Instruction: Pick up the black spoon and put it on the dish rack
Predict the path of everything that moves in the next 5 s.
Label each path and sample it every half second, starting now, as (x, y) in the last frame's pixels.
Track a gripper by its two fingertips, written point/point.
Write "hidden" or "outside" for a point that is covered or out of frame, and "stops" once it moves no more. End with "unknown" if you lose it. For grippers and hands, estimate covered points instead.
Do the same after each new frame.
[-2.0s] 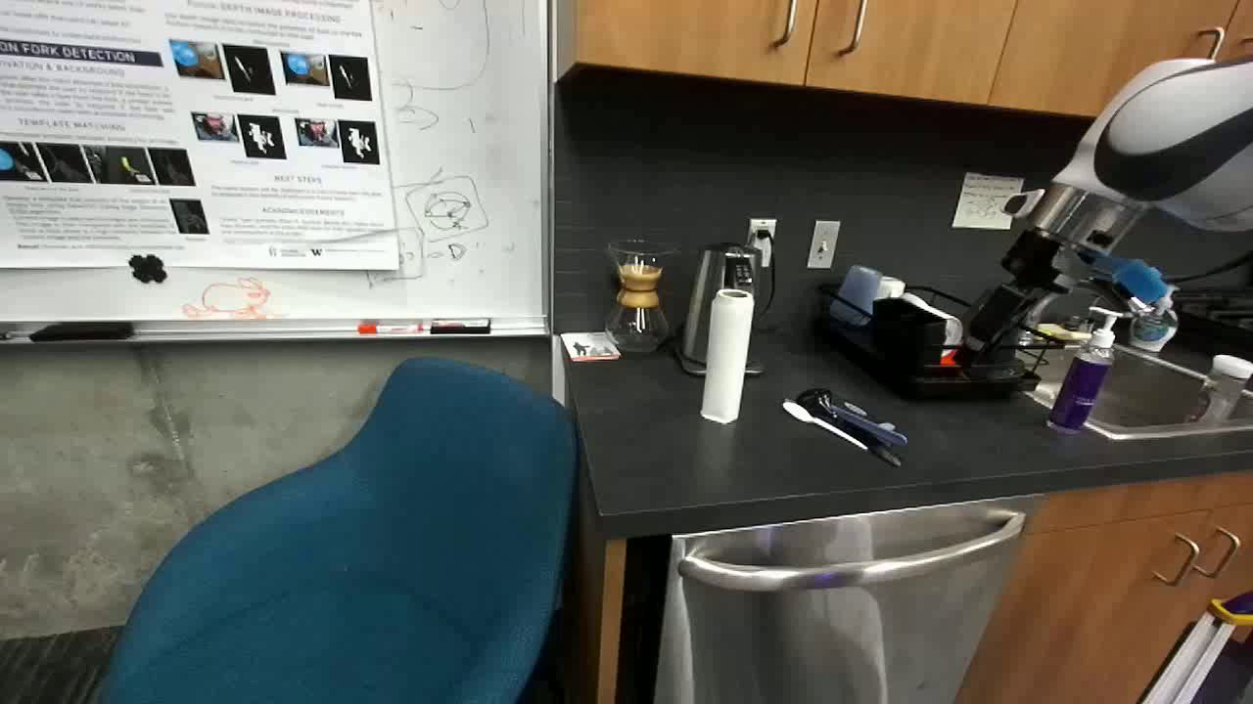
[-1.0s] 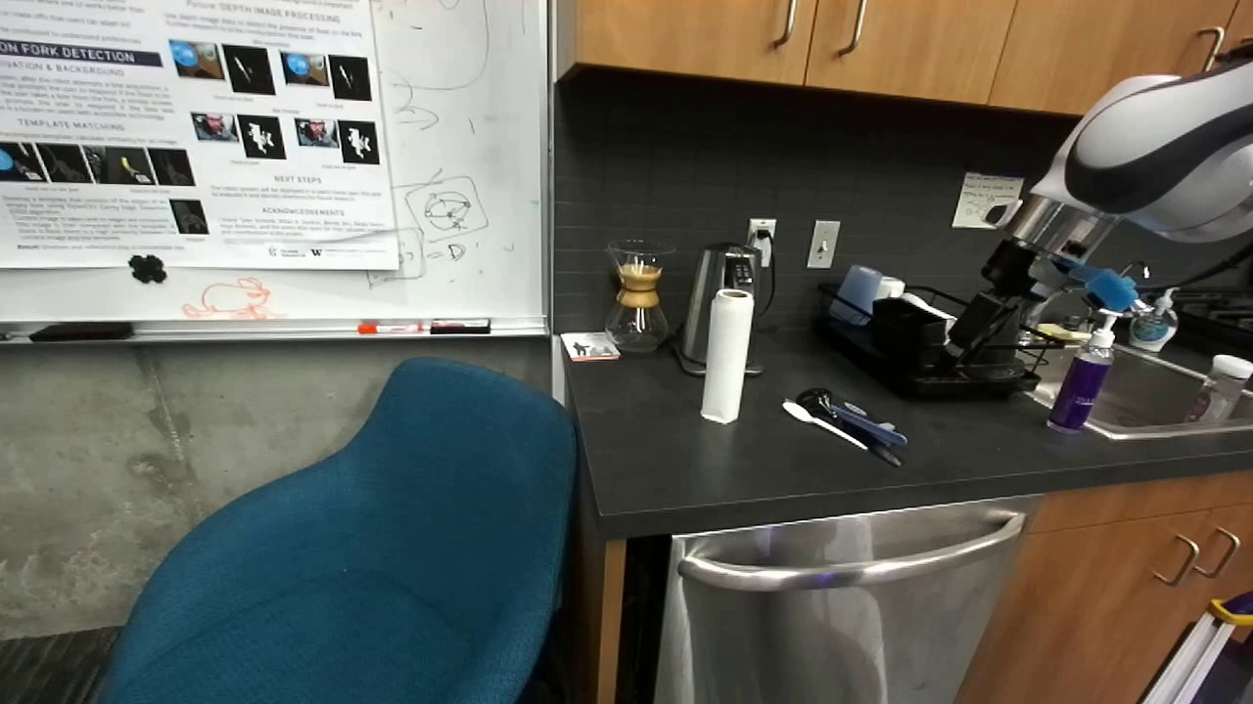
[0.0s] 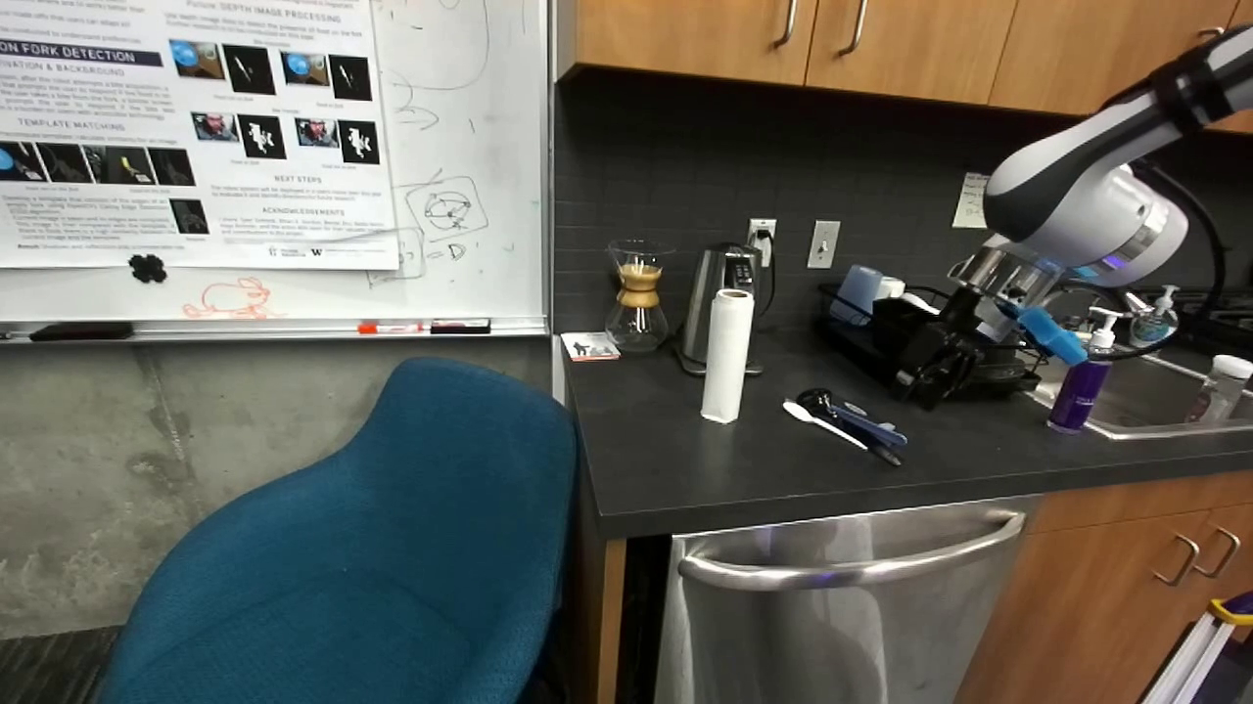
gripper: (921, 408)/(893, 400) (912, 424)/(887, 417) (902, 438)/(877, 431) (894, 444)/(868, 438) (887, 447)/(862, 441) (880, 449)/(856, 443) (877, 450)/(852, 444) (884, 448)/(856, 444) (895, 451)/(864, 446) (893, 440)/(862, 434) (891, 441)/(859, 432)

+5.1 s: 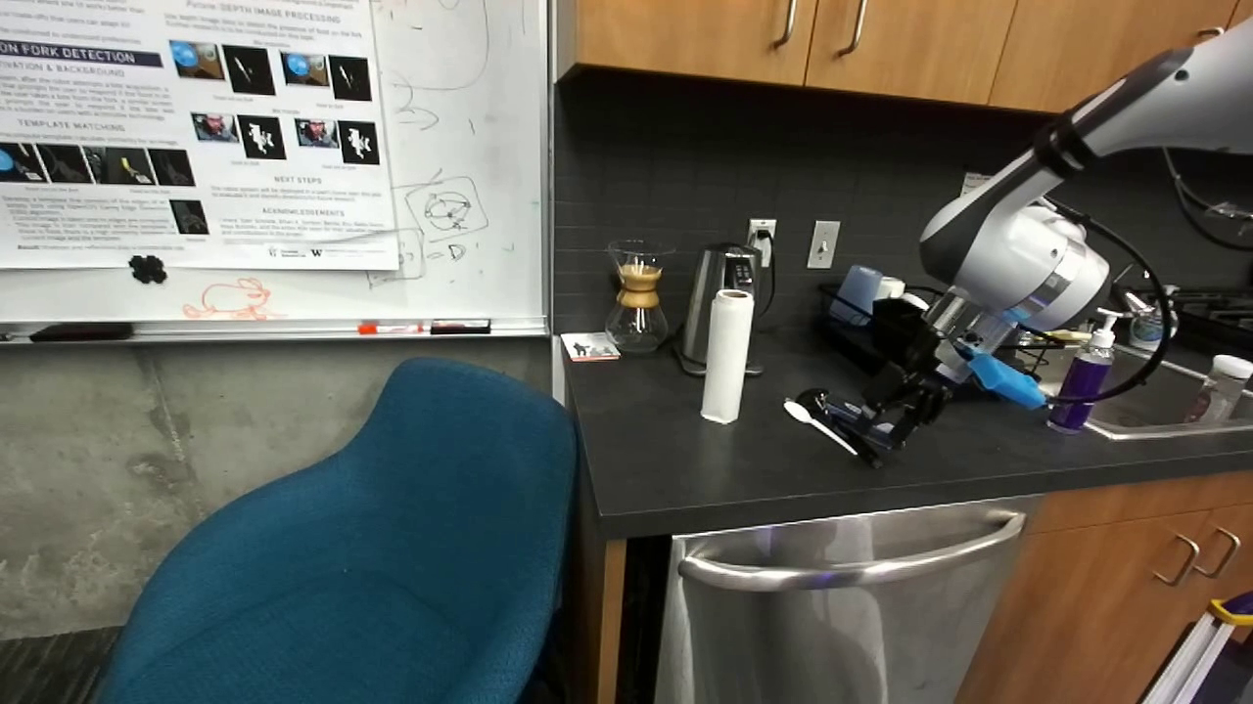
black spoon: (838, 424) (838, 424) (838, 424) (833, 424) (828, 423) (819, 422) (801, 420) stops
white plastic spoon: (816, 424) (816, 424) (816, 424) (814, 425) (811, 426) (793, 430) (728, 447) (697, 458) stops
gripper: (891, 441)/(858, 432) (890, 447)/(857, 439) (881, 446)/(849, 439) (871, 451)/(839, 445) (863, 454)/(834, 449) (849, 456)/(838, 454) (844, 455)/(843, 454) (845, 441)/(838, 439) (847, 437)/(824, 437) (853, 437)/(823, 449) (851, 427)/(816, 438)

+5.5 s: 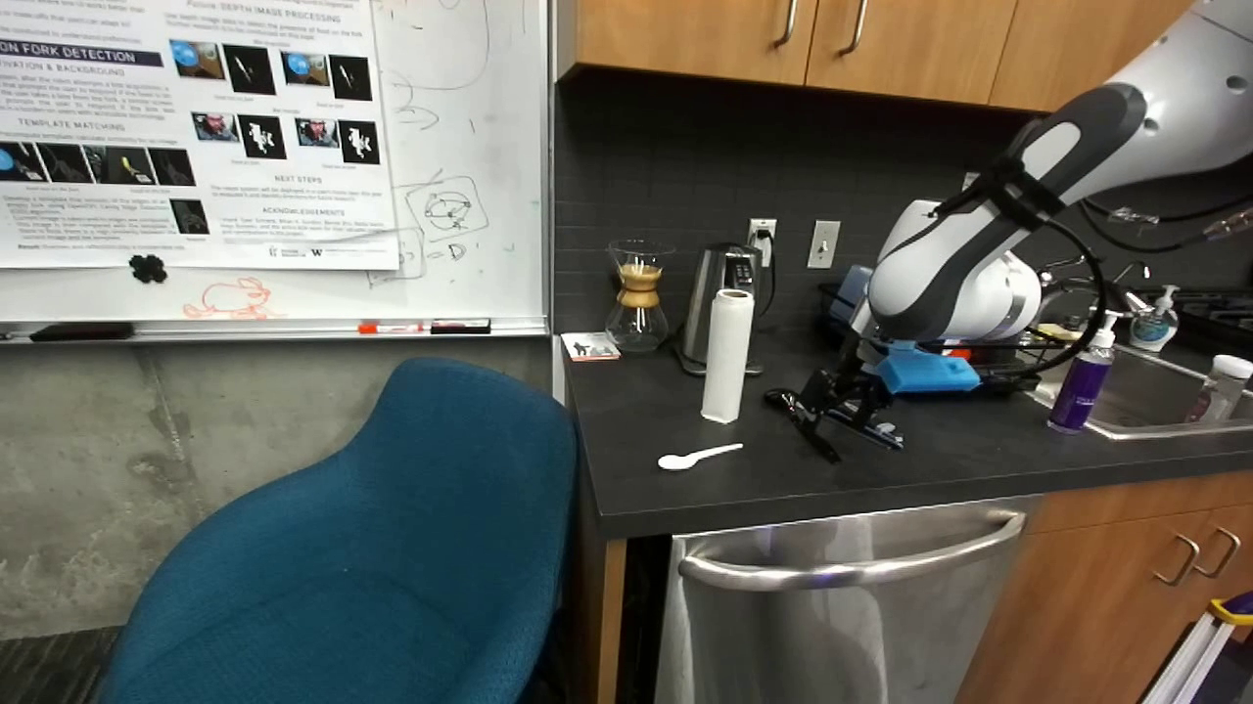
black spoon: (801, 420) (801, 420) (801, 420) (801, 420) (797, 420) (810, 404) (835, 376) (860, 348) (872, 317) (882, 297) (891, 283)
gripper: (853, 428)/(809, 431) (855, 437)/(806, 440) (855, 445)/(808, 448) (830, 444)/(809, 446) (823, 444)/(810, 446) (828, 423)/(815, 422) (840, 384)/(826, 377) (857, 358)/(843, 349) (865, 328)/(852, 317) (876, 311)/(865, 299) (889, 289)/(879, 277)

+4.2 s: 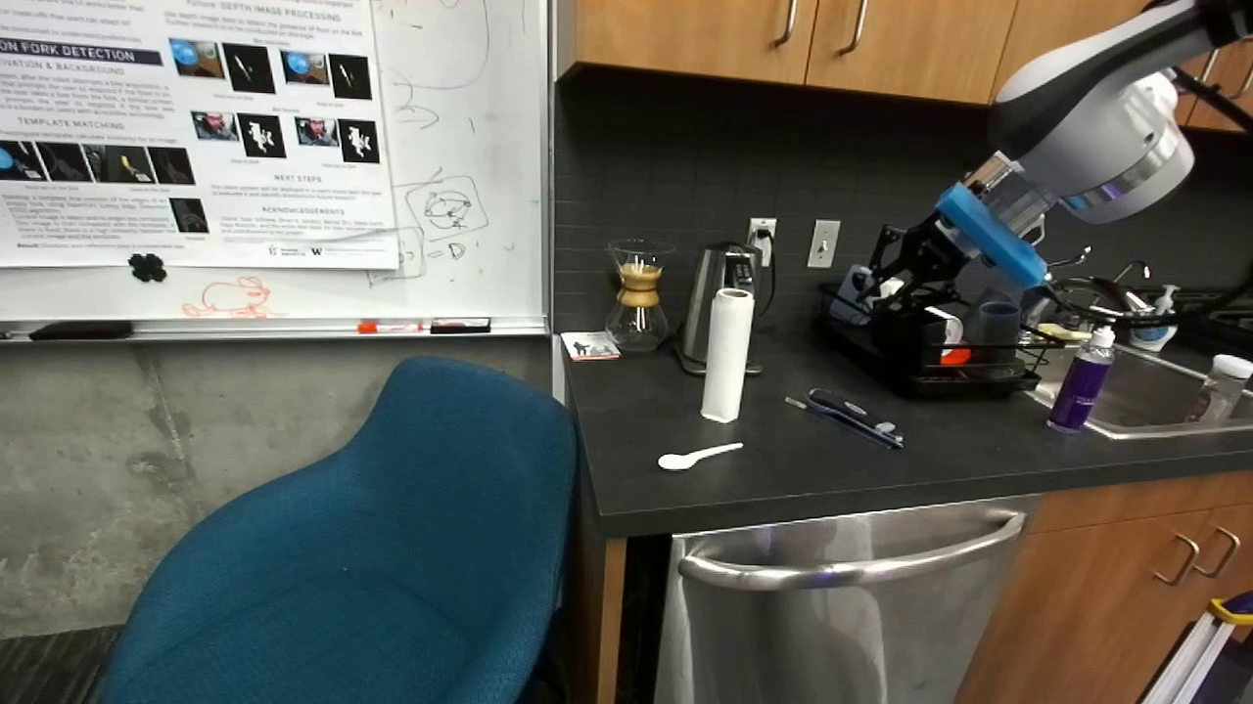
black spoon: (877, 305) (886, 291) (895, 278) (898, 283) (901, 287) (902, 290) (903, 291) (901, 296) (901, 301) (901, 305) (901, 314)
gripper: (868, 316)/(856, 305) (882, 304)/(871, 292) (892, 287)/(882, 275) (900, 290)/(891, 278) (898, 288)/(890, 277) (894, 292)/(886, 280) (897, 292)/(889, 281) (894, 293)/(886, 283) (892, 297)/(885, 286) (893, 301)/(885, 290) (902, 308)/(884, 283)

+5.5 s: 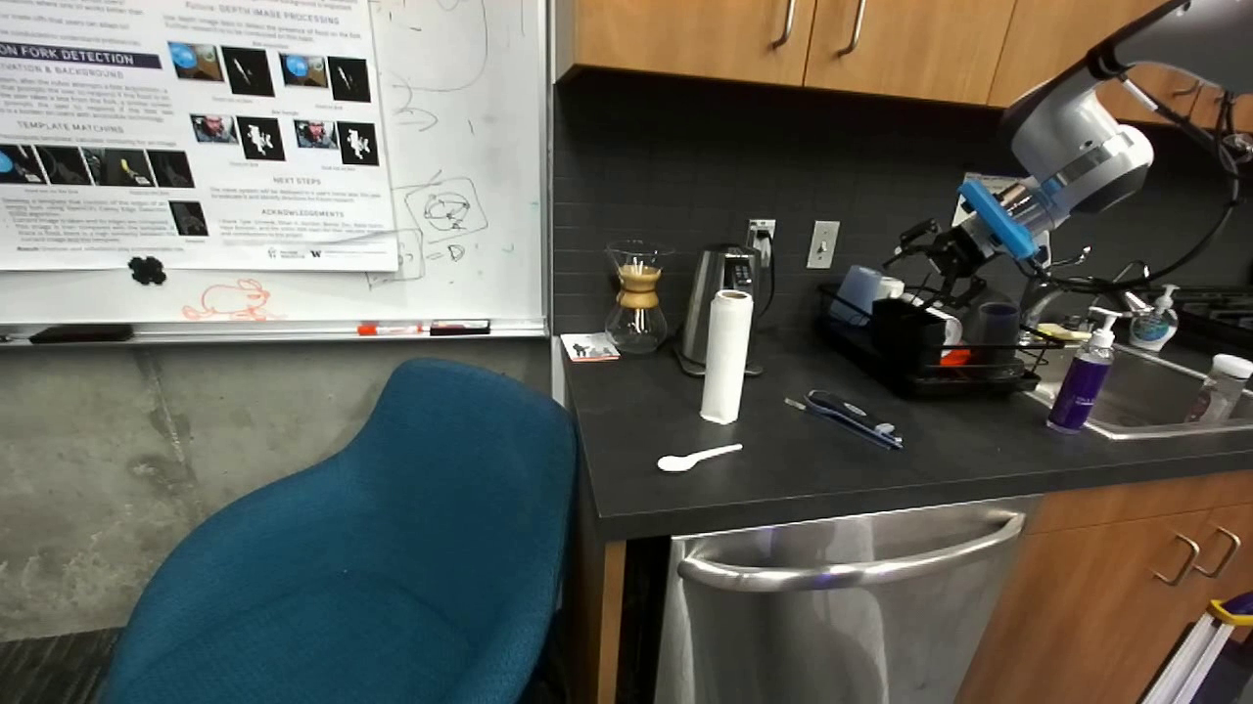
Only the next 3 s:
gripper: (914, 311)/(884, 271) (916, 313)/(885, 271) (930, 325)/(893, 282) (945, 350)/(901, 308) (957, 380)/(911, 346) (968, 407)/(925, 389) (968, 413)/(931, 406)

